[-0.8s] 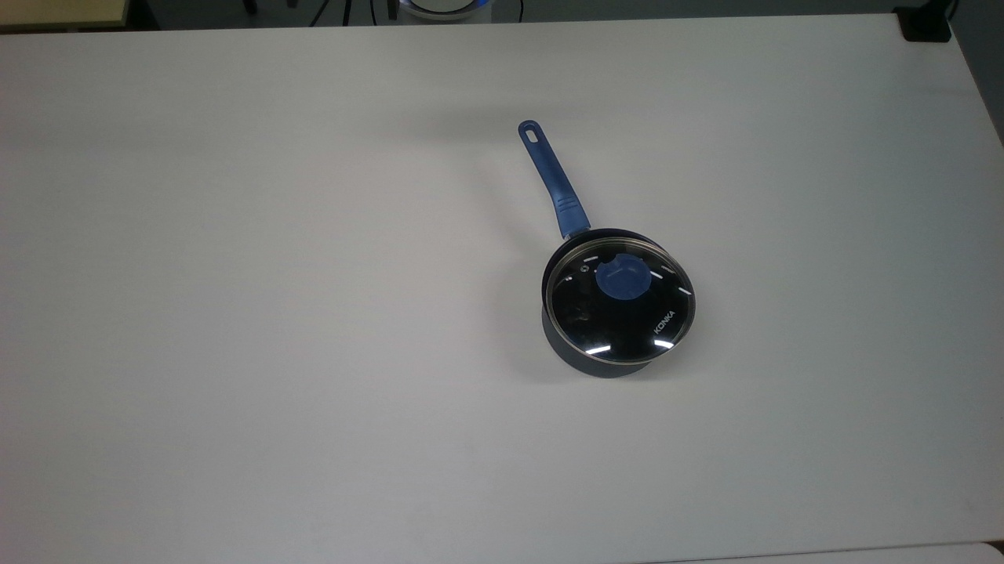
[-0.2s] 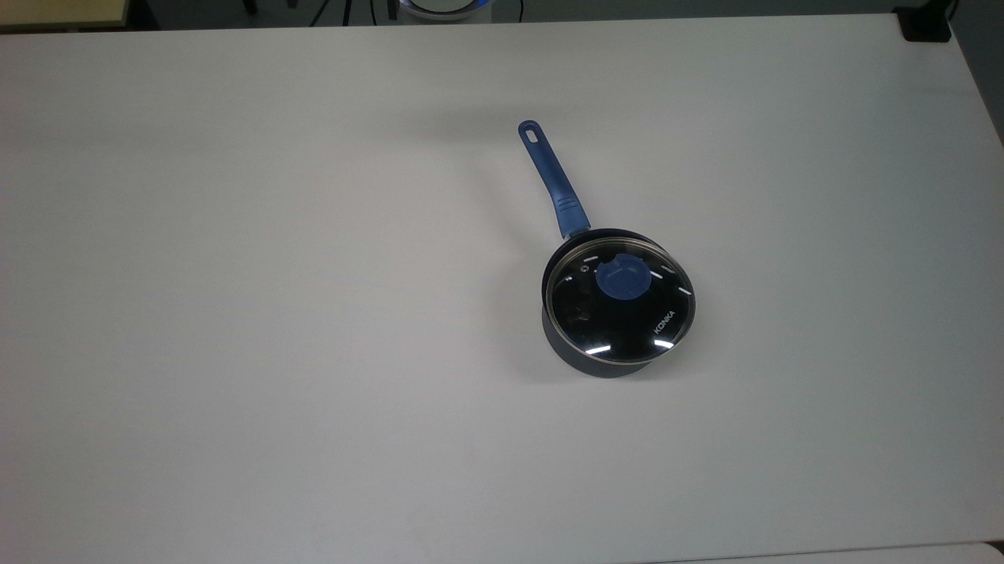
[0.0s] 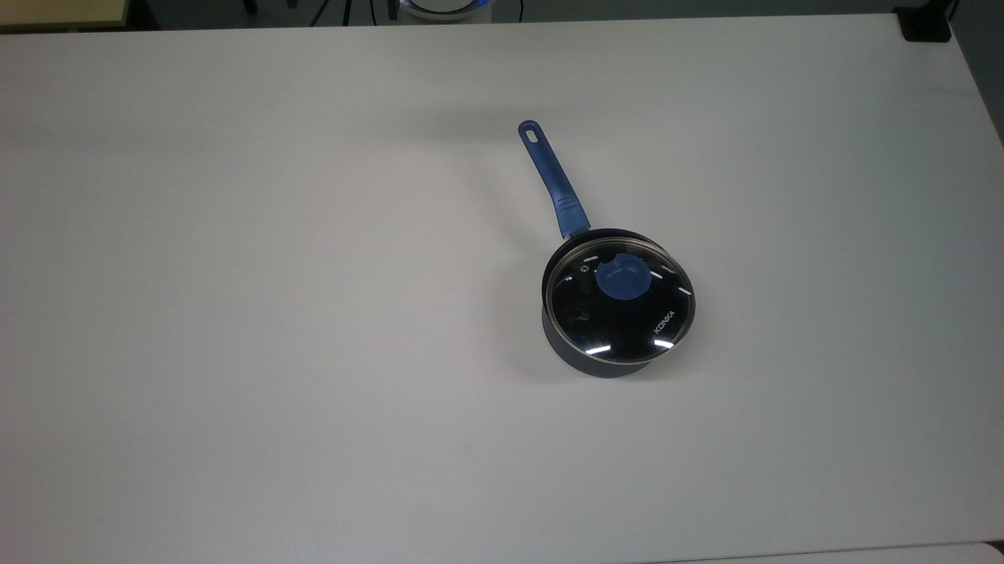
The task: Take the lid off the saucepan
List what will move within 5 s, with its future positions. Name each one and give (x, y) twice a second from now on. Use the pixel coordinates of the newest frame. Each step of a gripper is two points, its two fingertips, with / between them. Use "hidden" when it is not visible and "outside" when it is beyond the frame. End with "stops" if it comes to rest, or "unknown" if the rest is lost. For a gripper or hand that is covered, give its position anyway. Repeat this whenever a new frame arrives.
glass lid with blue knob: (621, 299) (621, 299) (621, 299) (621, 299) (621, 299) (621, 299) (622, 302) (611, 287) (479, 186) (399, 189) (389, 204)
black two-finger gripper: outside (292, 14)/(392, 27) (369, 68)/(465, 81) (492, 139)/(571, 171) (574, 226)/(630, 269) (599, 259)/(644, 299) (603, 261)/(644, 302) (591, 242)/(636, 281) (454, 150)/(507, 175) (374, 167)/(422, 184) (358, 178)/(415, 197)

